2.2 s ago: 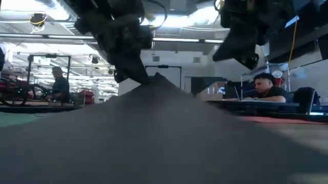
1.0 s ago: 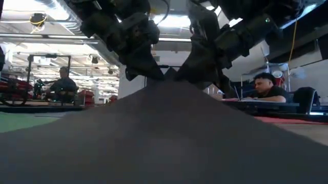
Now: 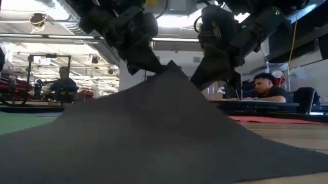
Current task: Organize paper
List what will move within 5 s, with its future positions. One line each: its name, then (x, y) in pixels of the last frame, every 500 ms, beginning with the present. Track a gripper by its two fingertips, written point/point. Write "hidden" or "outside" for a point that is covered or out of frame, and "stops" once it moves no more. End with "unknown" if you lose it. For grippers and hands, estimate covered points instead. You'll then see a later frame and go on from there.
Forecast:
black paper sheet: (148, 134) (132, 146) (126, 151) (126, 151) (126, 151) (129, 151) (148, 151) (167, 151) (184, 150) (199, 150) (253, 149)
left gripper: (164, 72)/(162, 73) (166, 79)/(167, 74) (154, 90)/(157, 85) (137, 101)/(140, 98) (131, 100)/(133, 98) (125, 98)/(128, 96) (122, 100)/(125, 98) (128, 97)/(130, 95) (134, 93)/(137, 91) (138, 93)/(141, 90) (137, 94)/(140, 91)
right gripper: (190, 82)/(196, 93) (191, 83)/(194, 97) (188, 86)/(190, 96) (180, 95)/(183, 98) (180, 111)/(183, 114) (186, 121)/(189, 123) (206, 125)/(209, 127) (210, 111)/(213, 113) (216, 104)/(220, 105) (250, 133)/(256, 133) (300, 133)/(307, 134)

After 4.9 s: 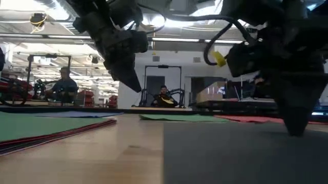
black paper sheet: (251, 149) (260, 149) (260, 149) (260, 149) (262, 149) (272, 147) (291, 141) (302, 136) (307, 133) stops
left gripper: (138, 93)/(141, 90) (137, 96)/(139, 94) (146, 90)/(148, 88) (144, 93)/(146, 90) stops
right gripper: (293, 135)/(300, 136) (312, 118)/(317, 118) (260, 76)/(264, 77) (246, 110)/(251, 111) (284, 130)/(291, 131) (315, 140)/(323, 141) outside outside outside outside outside

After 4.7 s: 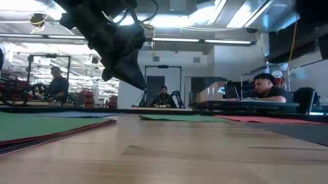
black paper sheet: (309, 132) (309, 132) (309, 132) (310, 132) (313, 131) stops
left gripper: (144, 90)/(147, 88) (142, 91)/(145, 89) (142, 91)/(144, 89) (142, 91)/(145, 89) (142, 91)/(145, 89) (142, 92)/(144, 90) (140, 93)/(143, 90) stops

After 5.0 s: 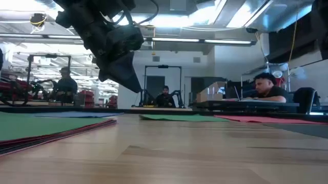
left gripper: (138, 93)/(141, 90) (138, 94)/(141, 90) (138, 94)/(141, 90) (130, 96)/(133, 94) (98, 108)/(102, 107) (97, 111)/(100, 110) (95, 113)/(98, 113) (92, 119)/(100, 118) (94, 121)/(100, 120) (89, 120)/(93, 119) (92, 114)/(95, 114)
right gripper: outside outside outside outside (273, 122)/(278, 123) (247, 120)/(251, 122) (220, 118)/(224, 120) (214, 118)/(218, 119) stops

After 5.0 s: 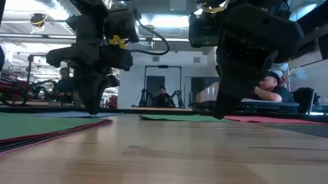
green paper sheet: (32, 124) (32, 124) (32, 124) (32, 124) (32, 124) (32, 124) (31, 124) (31, 124) (31, 124) (49, 123) (70, 121)
pink paper sheet: (35, 126) (35, 126) (35, 126) (35, 126) (35, 126) (35, 126) (34, 126) (34, 126) (34, 126) (61, 126) (94, 125)
left gripper: (92, 114)/(95, 114) (93, 114)/(96, 113) (85, 119)/(93, 117) (88, 121)/(96, 119) (92, 121)/(96, 120) (94, 118)/(98, 118) (97, 114)/(101, 114) (95, 117)/(100, 115) (92, 121)/(99, 118) (106, 114)/(113, 112) (125, 104)/(130, 103)

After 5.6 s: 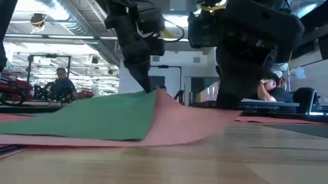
green paper sheet: (96, 119) (76, 130) (60, 139) (60, 139) (60, 139) (62, 139) (64, 138) (89, 130) (131, 119) (146, 116) (161, 113)
pink paper sheet: (134, 124) (130, 132) (127, 138) (127, 138) (127, 138) (126, 139) (124, 140) (116, 141) (105, 142) stops
left gripper: (148, 93)/(150, 92) (139, 100)/(143, 99) (134, 106)/(139, 106) (144, 111)/(150, 110) (149, 115)/(155, 114) (150, 115)/(155, 115) (152, 114)/(155, 113) (158, 106)/(161, 105) (168, 94)/(170, 93) (170, 93)/(172, 92) (172, 92)/(174, 91)
right gripper: (216, 110)/(220, 112) (214, 114)/(218, 115) (212, 116)/(215, 118) (212, 116)/(215, 118) (210, 116)/(214, 117) (210, 116)/(213, 117) (210, 116)/(213, 117) (209, 115)/(213, 117) (208, 114)/(212, 116) (227, 112)/(231, 113) (246, 109)/(249, 110)

